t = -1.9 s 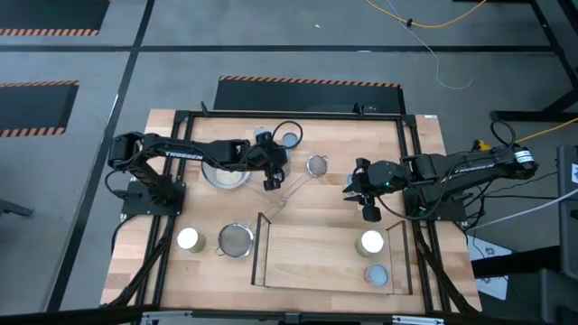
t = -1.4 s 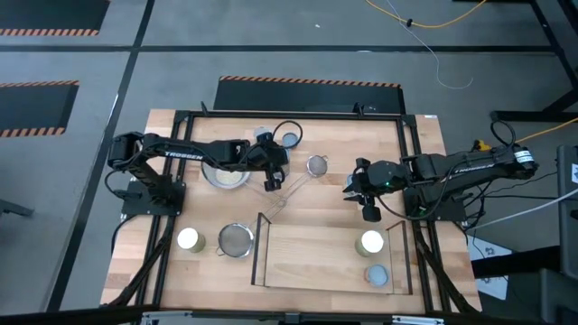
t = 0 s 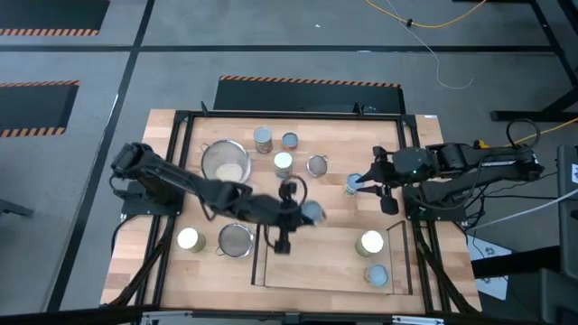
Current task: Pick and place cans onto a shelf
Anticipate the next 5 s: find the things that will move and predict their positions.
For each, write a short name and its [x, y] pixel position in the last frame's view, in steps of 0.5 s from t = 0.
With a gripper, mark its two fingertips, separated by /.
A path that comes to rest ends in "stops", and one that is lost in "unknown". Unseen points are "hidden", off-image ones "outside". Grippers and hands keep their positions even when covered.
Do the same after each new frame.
can with blue-grey lid: [313, 213] [320, 248] [317, 249] [316, 251] [314, 254] stops
robot's left gripper: [313, 223]/[313, 223] [320, 257]/[320, 257] [318, 258]/[317, 258] [314, 258]/[314, 260] [316, 257]/[314, 262] [319, 251]/[318, 255] [300, 235]/[299, 240] [296, 231]/[295, 236] stops
robot's right gripper: [357, 190]/[356, 183] [356, 191]/[355, 184] [356, 191]/[355, 184] [356, 191]/[355, 184] [356, 191]/[355, 184] [341, 201]/[340, 193] [320, 228]/[318, 221] [316, 244]/[315, 237] [311, 248]/[309, 241] [312, 248]/[309, 241] [325, 258]/[319, 252]

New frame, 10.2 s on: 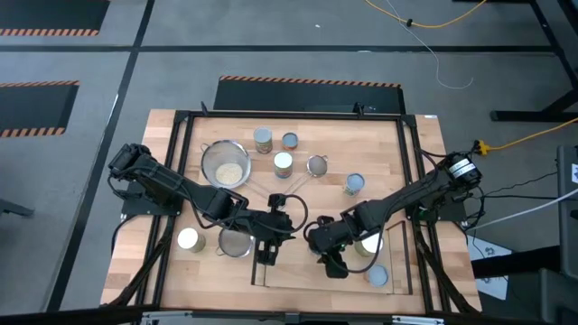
robot's left gripper: [296, 231]/[295, 236] [296, 231]/[295, 236] [297, 232]/[296, 237] [297, 232]/[296, 237] [297, 232]/[296, 237] [292, 227]/[291, 232] [267, 219]/[265, 224] stops
robot's right gripper: [318, 262]/[316, 251] [322, 269]/[318, 258] [335, 261]/[327, 251] [332, 256]/[325, 246] [330, 257]/[321, 249] [327, 256]/[323, 252] [326, 255]/[325, 254] [322, 252]/[322, 251] [321, 255]/[322, 250] [321, 253]/[322, 248] [320, 241]/[320, 235]

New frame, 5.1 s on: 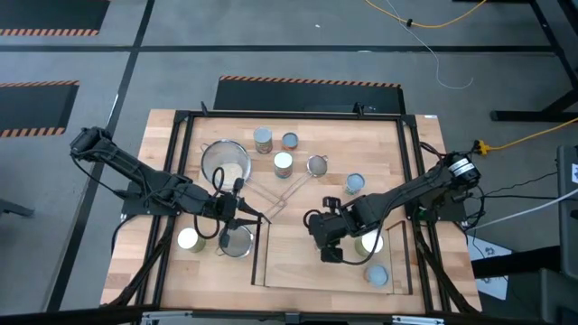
can with blue-grey lid: hidden [324, 243] [325, 243] hidden hidden hidden hidden hidden hidden hidden [350, 275]
robot's right gripper: [318, 236]/[319, 230] [322, 235]/[322, 229] [322, 237]/[322, 230] [323, 238]/[323, 232] [325, 239]/[325, 238] [341, 256]/[341, 255] [348, 264]/[348, 263] [348, 266]/[347, 260] [345, 266]/[343, 258] [308, 210]/[306, 203] [284, 170]/[283, 163]

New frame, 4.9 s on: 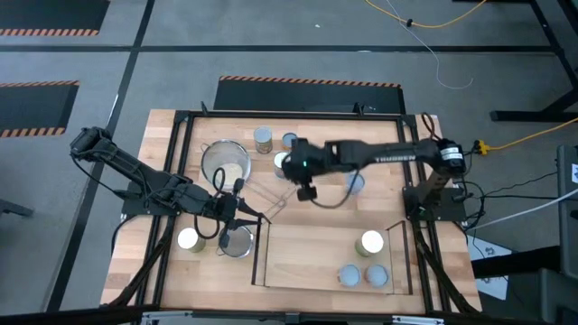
can with shiny silver lid: [284, 164] [284, 164] [284, 164] [283, 164] [281, 164] [283, 164] [287, 168] [307, 202] [330, 233] [342, 243] [343, 244]
robot's left gripper: [263, 218]/[262, 223] [263, 218]/[262, 223] [263, 218]/[262, 223] [263, 218]/[262, 223] [263, 218]/[262, 223] [250, 211]/[249, 216] [241, 212]/[240, 217] stops
robot's right gripper: [287, 176]/[287, 169] [283, 164]/[283, 158] [286, 168]/[285, 161] [283, 170]/[283, 164] [281, 169]/[281, 167] [281, 167]/[281, 167] [284, 172]/[284, 172] [301, 210]/[301, 210] [333, 238]/[333, 238] [342, 252]/[342, 252] [344, 255]/[344, 255]

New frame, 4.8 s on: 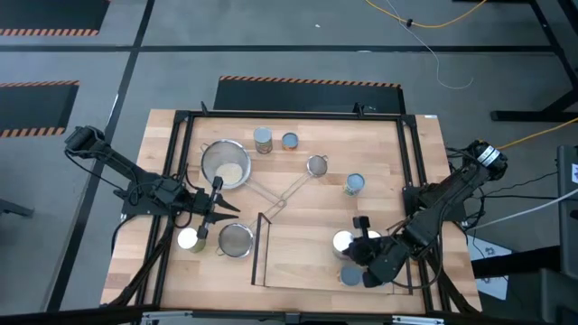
robot's right gripper: [343, 253]/[343, 253] [346, 256]/[345, 253] [346, 256]/[345, 253] [347, 259]/[345, 249] [348, 262]/[345, 251] [348, 261]/[345, 250] [335, 220]/[334, 209] [306, 169]/[306, 159] [284, 142]/[285, 134] [286, 150]/[287, 142] [288, 147]/[290, 140]

